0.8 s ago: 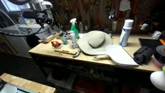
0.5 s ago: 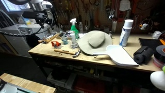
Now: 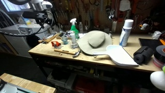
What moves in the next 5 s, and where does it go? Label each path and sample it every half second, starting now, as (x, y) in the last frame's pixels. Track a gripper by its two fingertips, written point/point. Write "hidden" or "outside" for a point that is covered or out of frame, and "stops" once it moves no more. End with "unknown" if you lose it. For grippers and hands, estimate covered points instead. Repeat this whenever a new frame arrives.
red tape dispenser: (56, 44) (56, 44) (56, 44) (56, 44) (56, 44) (56, 44) (56, 44) (56, 44) (56, 44) (51, 38) (50, 34)
gripper: (53, 30)/(44, 29) (56, 30)/(48, 29) (52, 38)/(44, 38) (45, 40)/(36, 40) (47, 39)/(40, 39) (53, 40)/(47, 40) (57, 42)/(50, 41) (58, 43)/(52, 42) (57, 44)/(53, 43) (55, 37)/(50, 36) (43, 36)/(38, 34)

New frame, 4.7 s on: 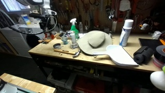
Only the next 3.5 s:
red tape dispenser: (49, 36) (51, 33) (53, 30) (54, 35) (51, 37) (50, 38) (51, 37) (52, 38)
gripper: (51, 35)/(46, 34) (42, 35)/(38, 33) (53, 31)/(49, 29) (55, 36)/(51, 35) (52, 38)/(48, 36) (51, 39)/(47, 38) (50, 38)/(46, 37) (53, 39)/(49, 37)

